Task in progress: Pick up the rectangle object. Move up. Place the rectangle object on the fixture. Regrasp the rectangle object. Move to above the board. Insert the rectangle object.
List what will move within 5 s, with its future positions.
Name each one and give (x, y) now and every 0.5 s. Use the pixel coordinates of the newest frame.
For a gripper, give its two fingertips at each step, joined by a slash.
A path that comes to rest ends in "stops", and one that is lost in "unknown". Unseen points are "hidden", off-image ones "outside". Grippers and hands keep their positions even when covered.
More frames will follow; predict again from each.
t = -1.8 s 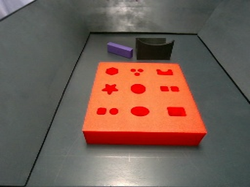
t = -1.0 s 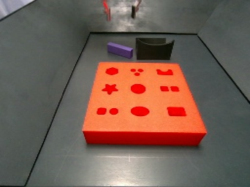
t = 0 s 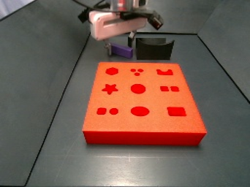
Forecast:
purple rectangular block: (120, 50) (119, 50) (118, 50) (118, 46) (118, 35) (121, 24) (126, 15) (131, 6) (139, 2) (147, 2) (157, 1)
gripper: (130, 48)/(112, 54) (125, 52)/(117, 55) (124, 51)/(115, 54) (122, 50)/(114, 53) (123, 37)/(114, 40) (123, 22)/(114, 25) (123, 4)/(113, 6) (134, 3)/(123, 5) (145, 3)/(133, 4) (154, 3)/(141, 3) (163, 5)/(151, 6)

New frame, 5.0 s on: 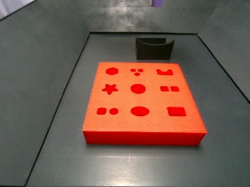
purple rectangular block: (157, 1) (157, 3) (157, 6) (157, 15) (155, 30) (154, 41) stops
gripper: (163, 5)/(151, 6) (165, 5)/(153, 6) (166, 5)/(153, 6) (163, 24)/(152, 24) (161, 43)/(151, 43) (169, 43)/(146, 43) (172, 27)/(148, 25) (177, 11)/(150, 9) (179, 2)/outside (178, 3)/outside (177, 1)/outside

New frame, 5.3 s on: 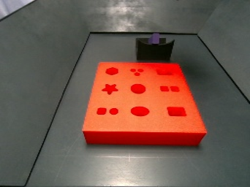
purple rectangular block: (154, 41) (154, 41) (154, 41) (154, 41) (154, 41) (154, 41) (155, 40) (155, 30) hidden hidden hidden
gripper: outside outside outside (169, 11)/(144, 10) (166, 29)/(142, 29) (165, 41)/(142, 42) (165, 41)/(143, 42) (159, 32)/(149, 32) (160, 14)/(149, 13) outside outside

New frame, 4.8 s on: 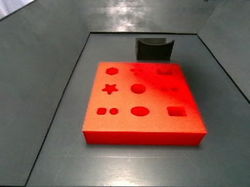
purple rectangular block: hidden hidden hidden hidden hidden (122, 1) (140, 6) (157, 22) (170, 44) (171, 58) (175, 75)
gripper: outside outside outside outside outside outside outside (168, 11)/(153, 6) (179, 42)/(167, 36) (177, 58)/(170, 50) (182, 78)/(176, 68)

